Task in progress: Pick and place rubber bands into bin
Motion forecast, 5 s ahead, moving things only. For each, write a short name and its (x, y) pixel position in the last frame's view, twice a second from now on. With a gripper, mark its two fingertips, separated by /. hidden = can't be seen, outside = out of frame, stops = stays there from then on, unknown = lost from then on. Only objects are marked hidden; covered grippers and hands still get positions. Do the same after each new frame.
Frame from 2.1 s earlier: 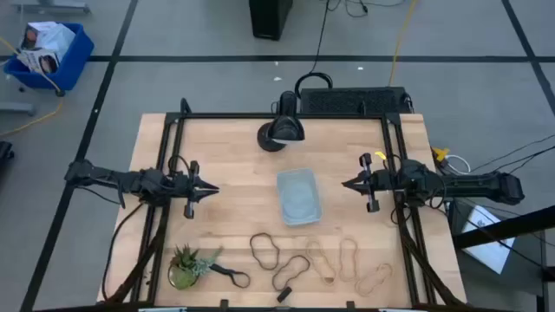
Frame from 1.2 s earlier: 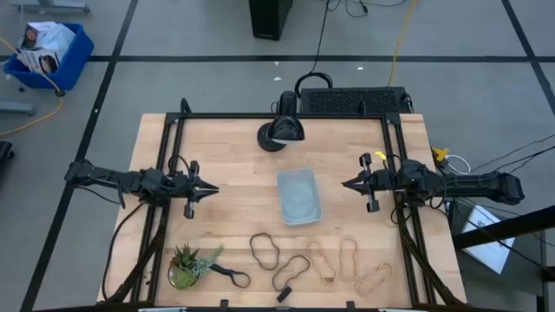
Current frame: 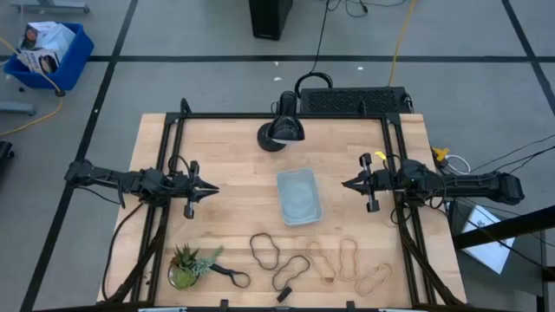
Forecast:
robot's right gripper: (342, 186)/(342, 186) (342, 186)/(342, 186) (342, 186)/(342, 186) (342, 186)/(342, 186) (344, 183)/(344, 183) (339, 181)/(339, 175) (336, 226)/(332, 208) (343, 243)/(340, 226) (347, 247)/(344, 232) (351, 247)/(349, 234) (349, 240)/(348, 240)

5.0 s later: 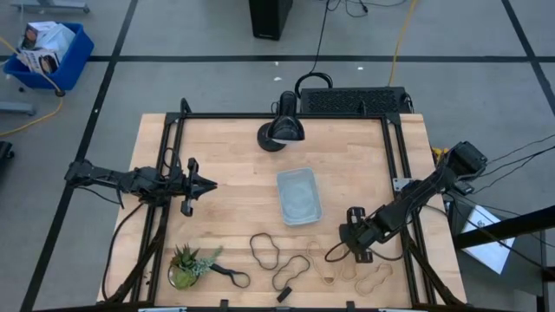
tan rubber band: (348, 260) (349, 239) (351, 217) (346, 204) (329, 202) (313, 201) (303, 202) (297, 204) (298, 203) stops
robot's right gripper: (349, 240)/(348, 240) (329, 222)/(329, 222) (342, 193)/(342, 193) (351, 187)/(351, 187) (344, 184)/(344, 184) (321, 181)/(321, 181) (299, 179)/(299, 179) (301, 188)/(301, 188) (303, 191)/(303, 189) (306, 194)/(306, 185) (315, 183)/(315, 182)

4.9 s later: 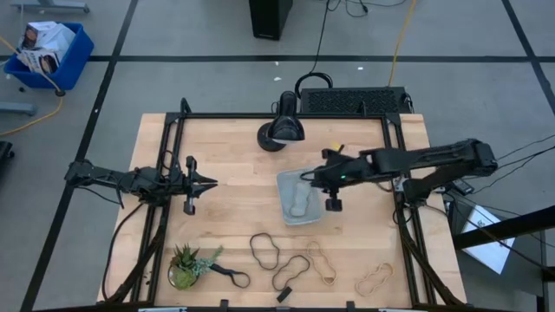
black rubber band: (265, 251) (265, 251) (265, 251) (265, 251) (265, 251) (265, 251) (265, 251) (263, 251) (249, 228) (235, 210) (239, 199)
robot's left gripper: (217, 182)/(217, 185) (218, 182)/(218, 185) (218, 183)/(218, 185) (220, 183)/(220, 185) (242, 198)/(241, 199) (260, 229)/(257, 239) (263, 225)/(259, 239) (259, 235)/(259, 236) (253, 218)/(253, 219) (233, 193)/(233, 193) (235, 176)/(235, 177)
robot's right gripper: (312, 184)/(312, 183) (329, 192)/(329, 192) (335, 200)/(335, 200) (337, 189)/(337, 189) (336, 184)/(336, 184) stops

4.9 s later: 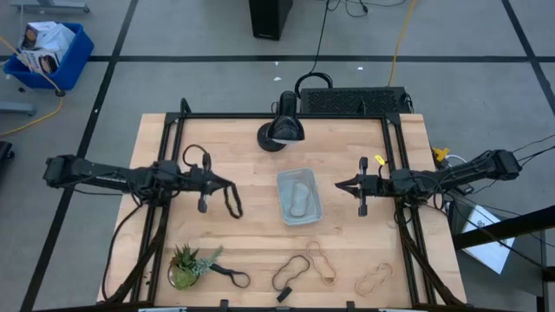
black rubber band: (233, 200) (261, 194) (283, 192) (292, 196) (294, 202) (300, 204) stops
robot's left gripper: (233, 183)/(233, 183) (261, 175)/(261, 175) (295, 180)/(295, 181) (300, 186)/(300, 187) (304, 194)/(304, 195) (311, 195)/(311, 195) (315, 197)/(315, 197) (303, 193)/(303, 194) (305, 190)/(303, 201) (269, 175)/(269, 176) (231, 183)/(231, 183)

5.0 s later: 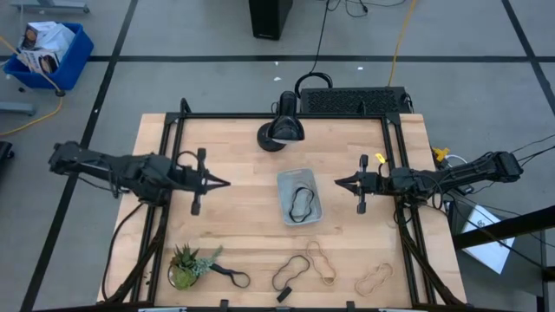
tan rubber band: (321, 263) (321, 263) (321, 263) (321, 263) (321, 263) (321, 263) (321, 261) (325, 250) (334, 220) (340, 196) (332, 187)
robot's right gripper: (335, 181)/(335, 181) (335, 181)/(335, 181) (329, 195)/(329, 192) (313, 236)/(310, 222) (313, 262)/(311, 248) (321, 258)/(323, 246) (322, 255)/(323, 249) (315, 242)/(315, 242) (331, 212)/(331, 212) (339, 192)/(339, 192) (334, 181)/(334, 181)

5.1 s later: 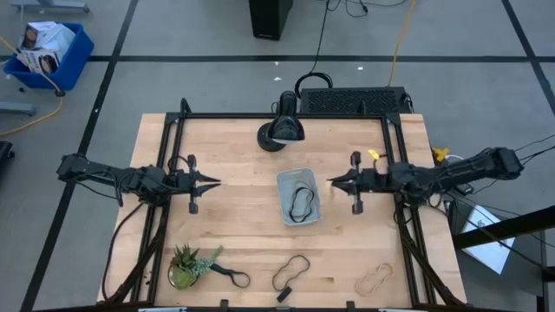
tan rubber band: (329, 185) (293, 190) (298, 198) (299, 199) stops
thick black rubber band: (231, 275) (231, 275) (231, 275) (231, 275) (231, 275) (231, 275) (231, 275) (231, 275) (231, 275) (234, 275) (244, 258)
robot's left gripper: (221, 181)/(221, 184) (221, 180)/(221, 183) (221, 181)/(221, 183) (221, 179)/(221, 182) (222, 183)/(222, 186) (230, 194)/(230, 195) (239, 247)/(235, 255) (231, 261)/(222, 278) (236, 269)/(229, 280) (236, 277)/(235, 277) (240, 246)/(240, 246)
robot's right gripper: (328, 180)/(328, 180) (298, 184)/(298, 184) (300, 190)/(299, 186) (303, 189)/(303, 177) (325, 177)/(325, 176) (334, 177)/(334, 177) (333, 175)/(333, 175) (333, 175)/(333, 175) stops

